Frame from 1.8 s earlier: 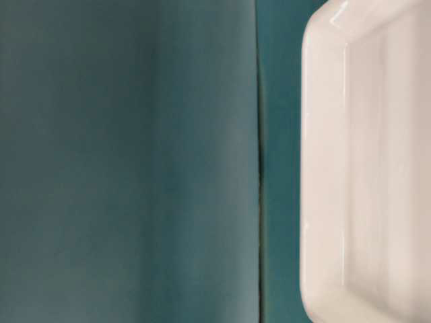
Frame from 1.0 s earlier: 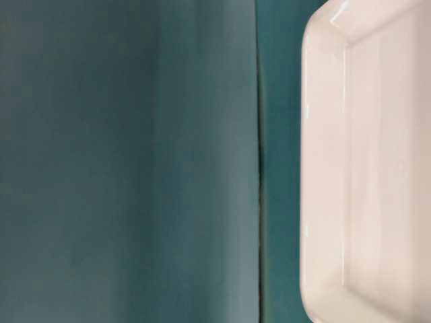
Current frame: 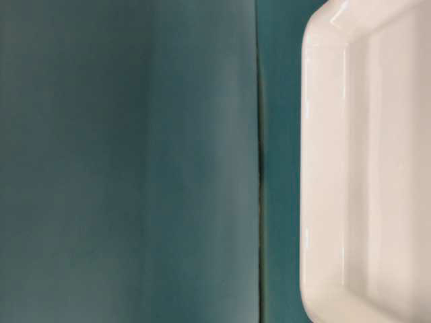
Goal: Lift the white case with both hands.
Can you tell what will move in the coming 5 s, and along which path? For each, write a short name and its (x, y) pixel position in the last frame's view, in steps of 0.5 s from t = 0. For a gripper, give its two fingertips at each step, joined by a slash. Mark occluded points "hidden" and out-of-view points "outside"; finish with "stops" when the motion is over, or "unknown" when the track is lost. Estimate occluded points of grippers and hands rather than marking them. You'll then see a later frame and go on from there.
white rectangular case: (374, 163) (374, 163) (374, 163) (374, 163) (374, 163) (374, 163) (374, 163) (374, 166) (373, 166) (372, 162) (346, 154)
left gripper: outside outside outside outside (310, 314)/(321, 322) (314, 318)/(321, 322) outside outside outside (343, 322)/(346, 322) (300, 314)/(306, 321)
right gripper: outside outside outside outside (317, 21)/(324, 15) (321, 27)/(328, 22) (332, 24)/(339, 18) (351, 17)/(358, 12) (361, 12)/(368, 7) (362, 5)/(370, 1) outside

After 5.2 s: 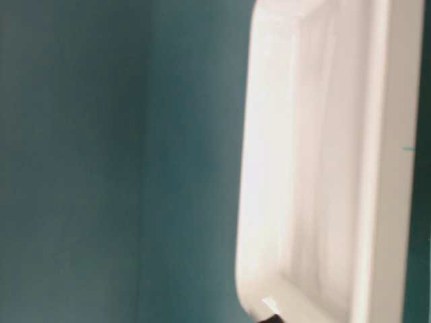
white rectangular case: (333, 152) (252, 143) (175, 141) (91, 141) (36, 137) (1, 135) hidden hidden hidden (273, 143) (325, 157)
left gripper: (277, 316)/(284, 322) (204, 310)/(210, 318) (147, 308)/(152, 316) outside outside outside outside outside outside (234, 313)/(240, 321) outside

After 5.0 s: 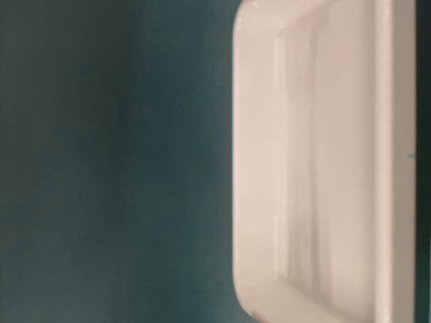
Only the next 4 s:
white rectangular case: (327, 157) (356, 160) (370, 159) (371, 158) (372, 161) (372, 168) stops

